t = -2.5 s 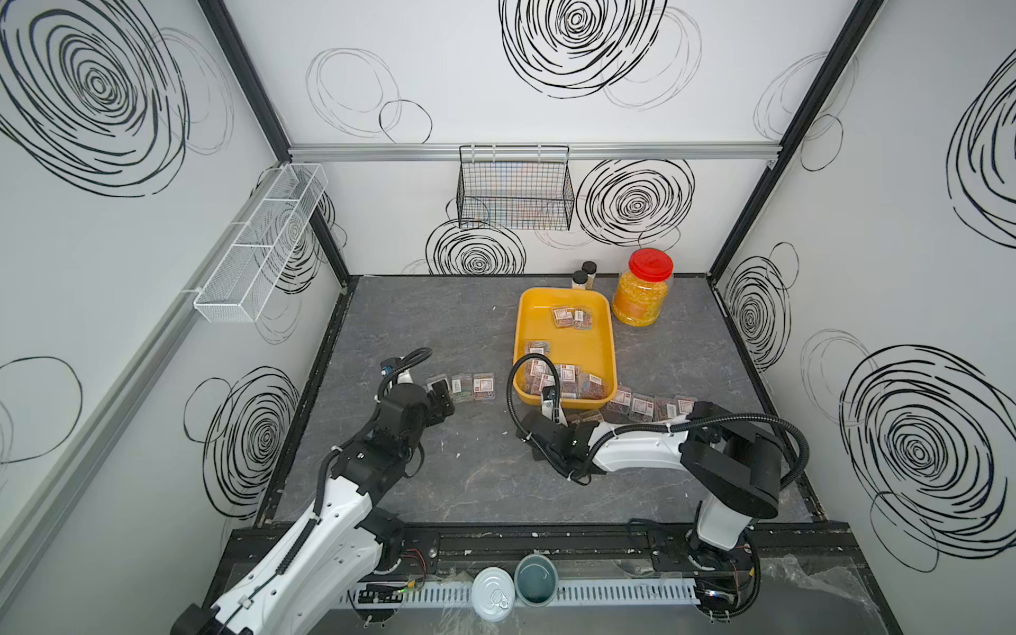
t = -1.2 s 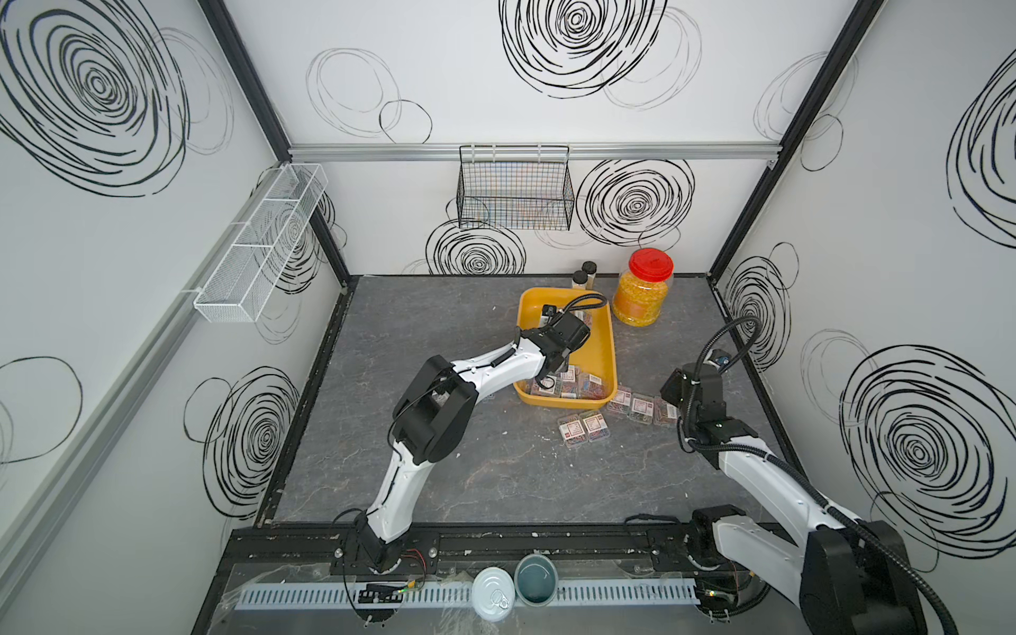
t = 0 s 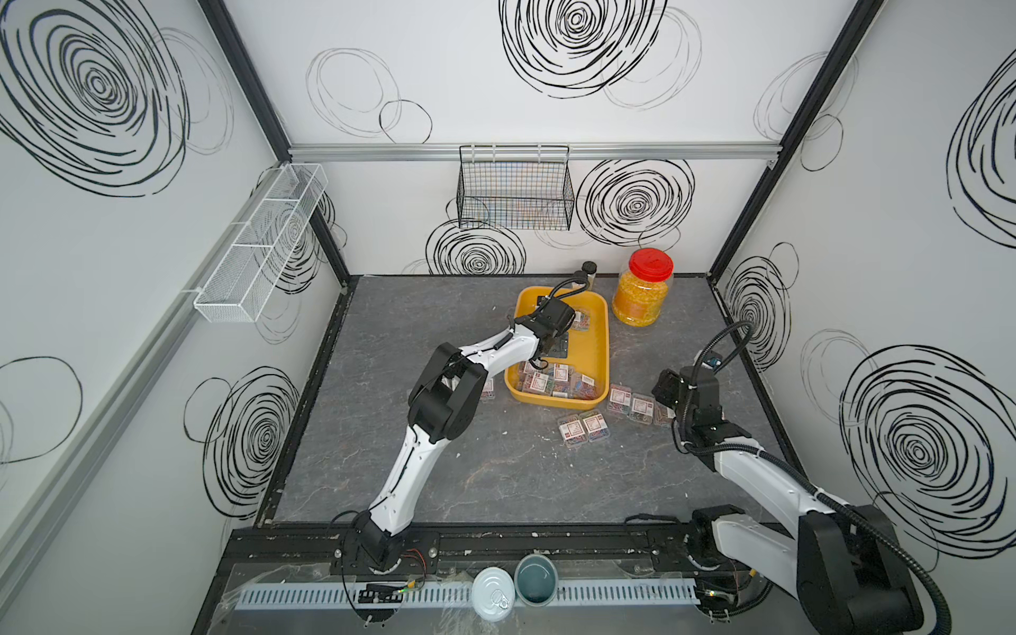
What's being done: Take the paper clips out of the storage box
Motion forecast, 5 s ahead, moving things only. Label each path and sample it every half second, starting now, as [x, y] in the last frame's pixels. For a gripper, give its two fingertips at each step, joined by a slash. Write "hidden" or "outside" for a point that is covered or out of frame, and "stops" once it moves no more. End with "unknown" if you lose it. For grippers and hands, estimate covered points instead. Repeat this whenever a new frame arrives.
left gripper: [556, 340]/[559, 357] [556, 338]/[559, 356] [554, 339]/[557, 357] [555, 341]/[558, 358] [556, 339]/[559, 356] [548, 354]/[552, 372] [539, 375]/[544, 393] [530, 395]/[537, 414] [541, 425]/[548, 444] [540, 438]/[544, 465] [535, 441]/[546, 468]

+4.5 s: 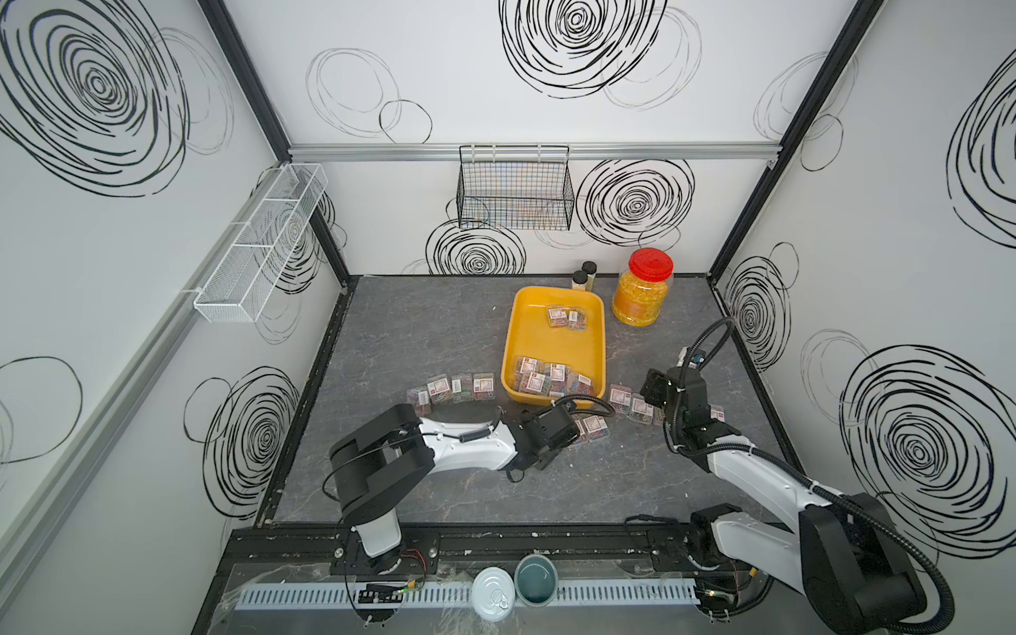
left gripper: [540, 438]/[544, 465] [535, 441]/[546, 468] [524, 447]/[534, 468] [533, 444]/[542, 465] [548, 437]/[554, 457] [541, 440]/[547, 461] [500, 428]/[508, 448] [439, 402]/[450, 423] [430, 398]/[441, 423] stops
right gripper: [640, 394]/[651, 371] [640, 394]/[651, 371] [606, 381]/[609, 356] [578, 381]/[578, 354] [567, 384]/[567, 357] [564, 384]/[566, 358] [560, 383]/[562, 358] [558, 381]/[557, 357] stops

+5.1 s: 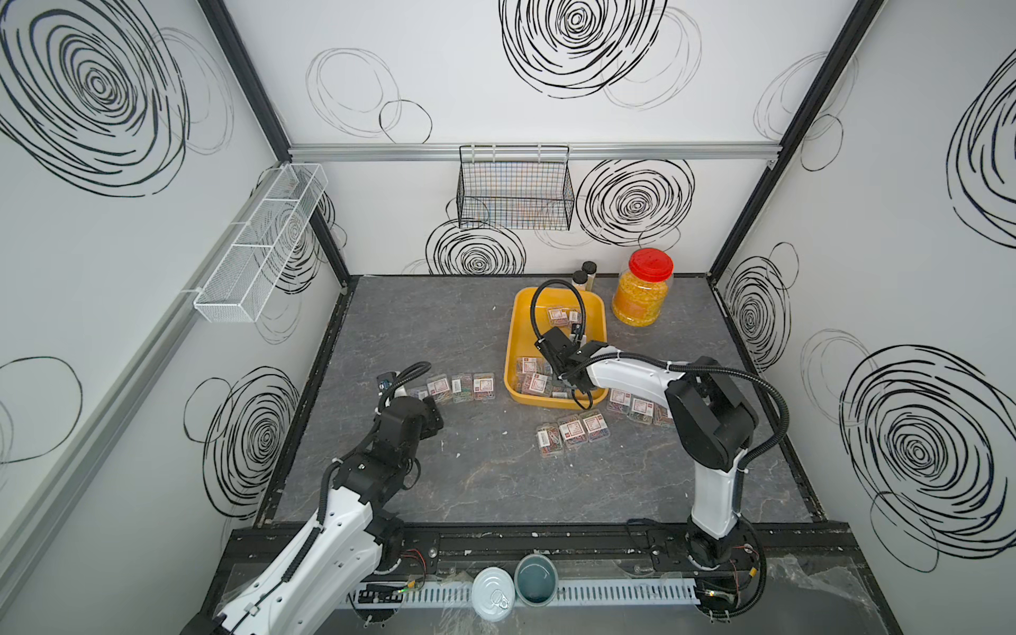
right gripper: [556, 376]/[549, 357] [552, 370]/[551, 351] [560, 370]/[557, 351] [560, 371]/[557, 352] [561, 374]/[560, 355] [585, 391]/[586, 372] [623, 422]/[629, 401] [642, 441]/[649, 420] [632, 442]/[638, 422] [626, 440]/[632, 421] [618, 440]/[626, 421]

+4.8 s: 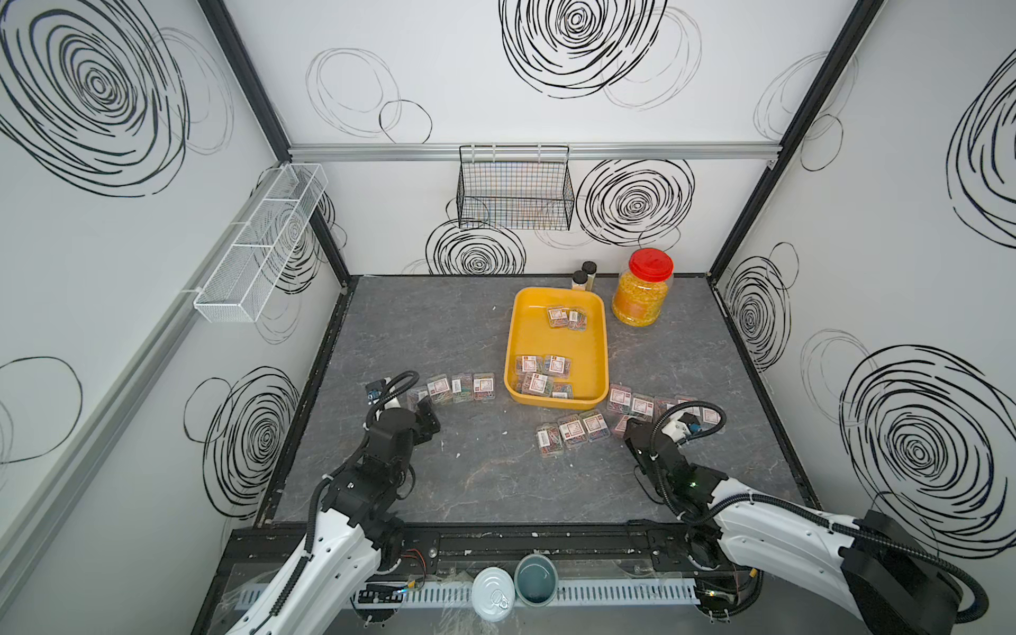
clear paper clip case: [554, 365] [554, 365] [554, 365] [554, 365] [554, 365] [554, 365] hidden hidden hidden [525, 409] [515, 437]
right gripper: [624, 438]/[630, 419] [608, 443]/[619, 425] [595, 444]/[607, 425] [590, 420]/[597, 398] [584, 375]/[589, 350] [570, 358]/[574, 333] [559, 365]/[560, 340] [548, 371]/[546, 348] [542, 398]/[534, 374] [536, 424]/[522, 401] [523, 451]/[514, 429]

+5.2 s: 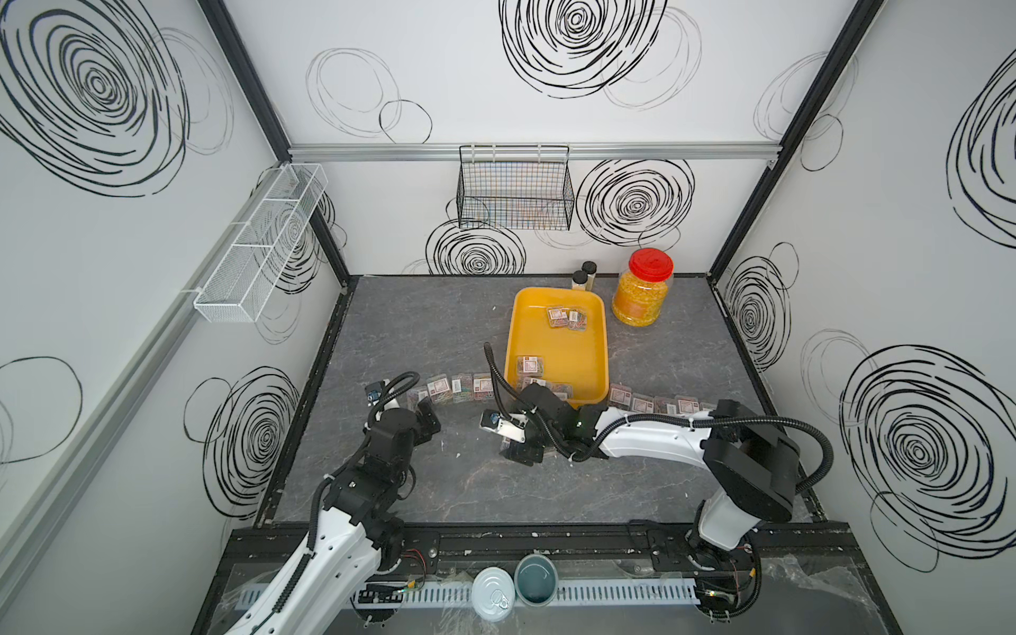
clear paper clip case: [511, 448] [511, 449] [512, 449] [513, 449] [518, 449] [525, 448] stops
left gripper: [426, 400]/[438, 429] [425, 402]/[438, 431] [446, 417]/[457, 444] [496, 448]/[505, 469] [513, 454]/[521, 474] [522, 453]/[530, 474] [530, 452]/[538, 473] [526, 411]/[534, 431] [522, 370]/[529, 390] [533, 355]/[539, 375] [549, 357]/[554, 377]
right gripper: [518, 462]/[511, 440] [515, 468]/[509, 440] [545, 450]/[541, 417] [623, 395]/[622, 363] [646, 391]/[649, 361] [656, 398]/[664, 373] [665, 406]/[678, 384] [661, 405]/[673, 382] [657, 404]/[669, 380] stops

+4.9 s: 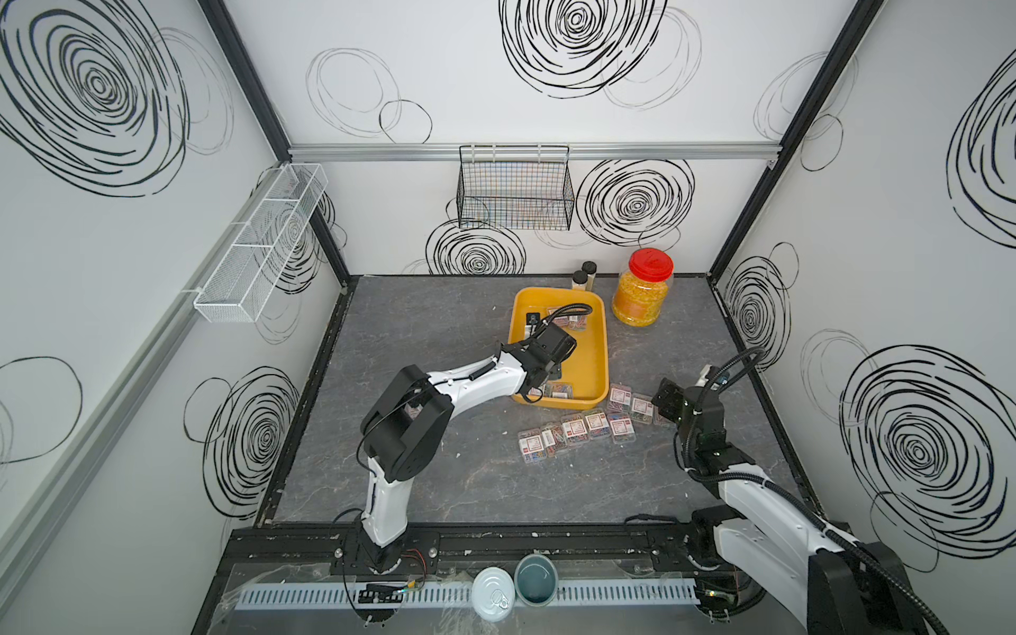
left gripper: [549, 357]/[554, 378] [549, 355]/[553, 376] [548, 354]/[552, 373] [547, 352]/[550, 371] [543, 348]/[546, 366] [529, 343]/[533, 361] [484, 400]/[492, 418] [505, 441]/[513, 459] [518, 443]/[500, 464] [522, 449]/[501, 468] [527, 455]/[503, 473]

